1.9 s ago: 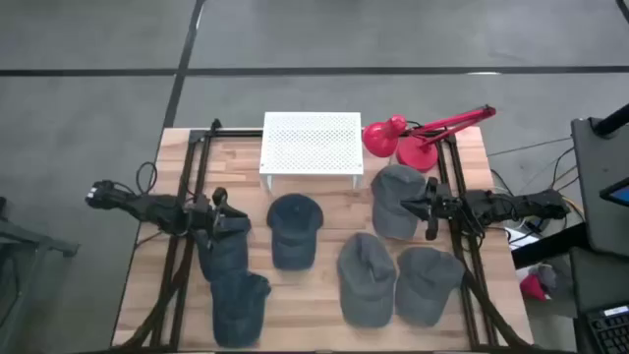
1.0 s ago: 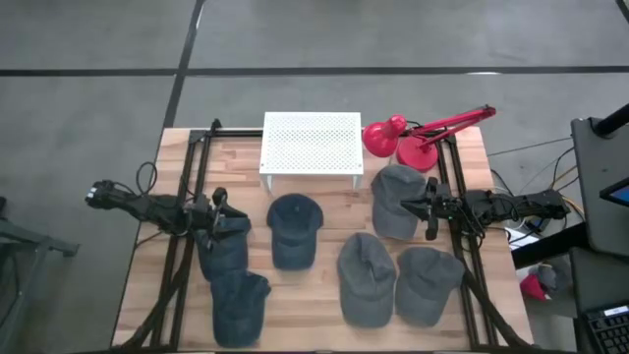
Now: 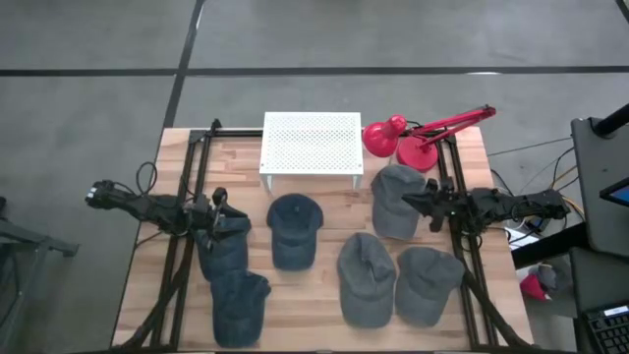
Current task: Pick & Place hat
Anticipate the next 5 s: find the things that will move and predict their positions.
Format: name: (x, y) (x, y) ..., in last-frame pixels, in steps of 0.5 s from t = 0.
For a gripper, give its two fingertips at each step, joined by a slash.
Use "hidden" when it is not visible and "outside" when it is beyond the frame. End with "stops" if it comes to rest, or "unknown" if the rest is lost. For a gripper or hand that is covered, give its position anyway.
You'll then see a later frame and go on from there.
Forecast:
gray baseball cap: (397, 202) (397, 202) (397, 202) (397, 202) (397, 202) (397, 202) (397, 202) (396, 201) (391, 204) (400, 210) (370, 161)
robot's right gripper: (403, 197)/(403, 196) (402, 188)/(402, 187) (403, 197)/(404, 196) (414, 199)/(419, 198) (411, 207)/(430, 206) (408, 201)/(428, 207) (401, 195)/(419, 204) (408, 200)/(415, 203) (404, 194)/(404, 194) (408, 194)/(408, 194) (386, 144)/(386, 144)

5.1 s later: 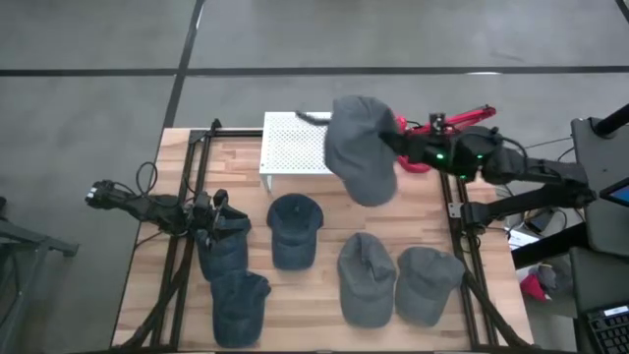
gray baseball cap: (362, 148) (336, 126) (333, 119) (339, 119) (344, 132) (344, 134) stops
robot's right gripper: (379, 134)/(379, 134) (360, 116)/(360, 116) (355, 115)/(355, 115) (358, 117)/(358, 117) (362, 127)/(362, 127) (364, 129)/(364, 129) (363, 130)/(364, 131) (361, 129)/(365, 133) (361, 128)/(369, 133) (358, 157)/(366, 156) (392, 212)/(399, 210)

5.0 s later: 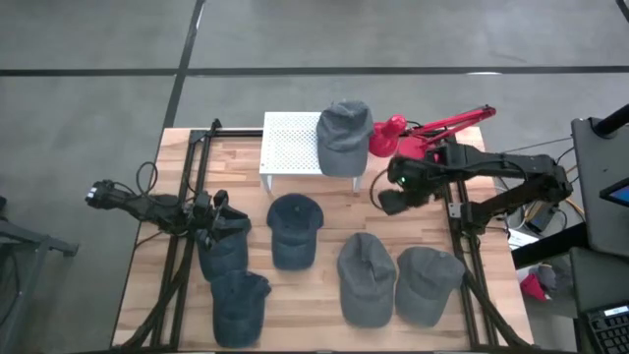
gray baseball cap: (428, 285) (428, 285) (428, 285) (428, 285) (428, 285) (426, 285) (426, 283) (426, 282) (430, 271) (404, 253) (384, 223)
robot's right gripper: (392, 212)/(399, 210) (408, 255)/(417, 254) (422, 281)/(440, 281) (415, 290)/(439, 290) (422, 283)/(447, 285) (415, 286)/(440, 287) (417, 285)/(435, 286) (422, 283)/(425, 283) (433, 273)/(434, 273) (408, 254)/(408, 254) (389, 223)/(389, 223)

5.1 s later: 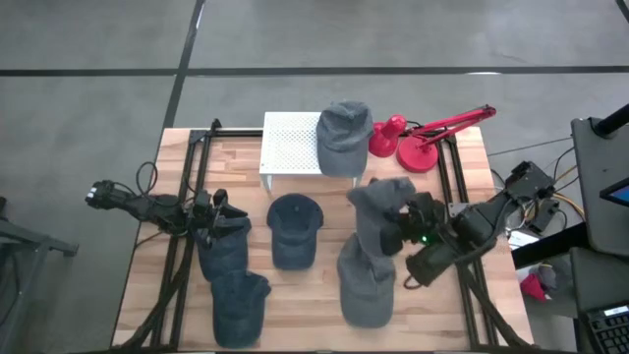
gray baseball cap: (381, 216) (372, 188) (362, 161) (353, 133) (346, 124) (345, 132) (343, 137) stops
robot's right gripper: (386, 216)/(386, 216) (375, 177)/(375, 177) (363, 148)/(363, 147) (357, 134)/(357, 134) (348, 124)/(349, 124) (347, 131)/(347, 131) (344, 136)/(345, 136) (341, 138)/(347, 137) (341, 136)/(351, 134) (319, 153)/(325, 149) (310, 171)/(311, 169)

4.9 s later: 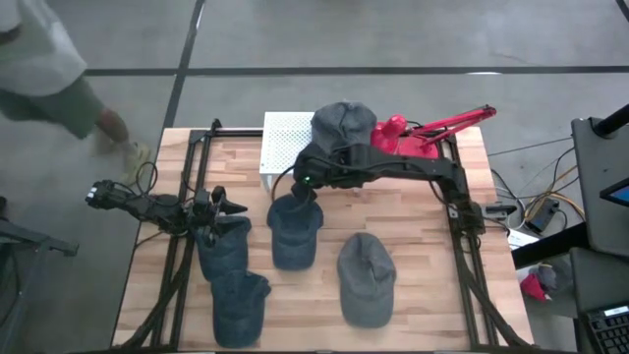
robot's right gripper: (311, 170)/(313, 168) (305, 174)/(305, 174) (304, 177)/(304, 177) (313, 180)/(313, 180) (319, 180)/(319, 180) (316, 201)/(316, 201) (348, 247)/(348, 247) (364, 286)/(369, 280) (372, 292)/(387, 281) (365, 283)/(381, 274) (365, 282)/(378, 276)

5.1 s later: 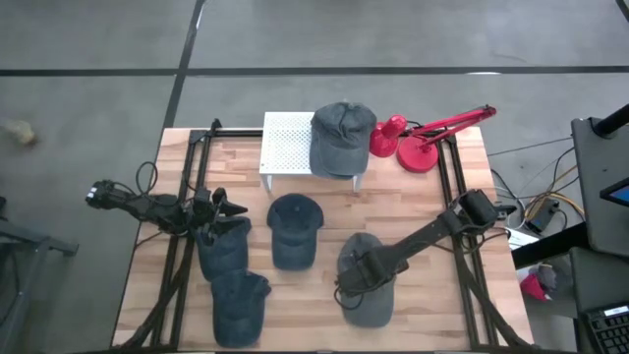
gray baseball cap: (367, 280) (368, 278) (359, 258) (347, 199) (343, 152) (341, 126) (339, 107) (339, 114) (340, 120) (340, 127) (340, 128)
robot's right gripper: (366, 281)/(378, 276) (374, 276)/(375, 276) (374, 263)/(374, 263) (365, 195)/(366, 195) (361, 128)/(361, 128) (355, 104)/(355, 104) (355, 106)/(355, 106) (348, 113)/(349, 113) (352, 119)/(353, 119) (349, 125)/(352, 126) (345, 125)/(354, 127)

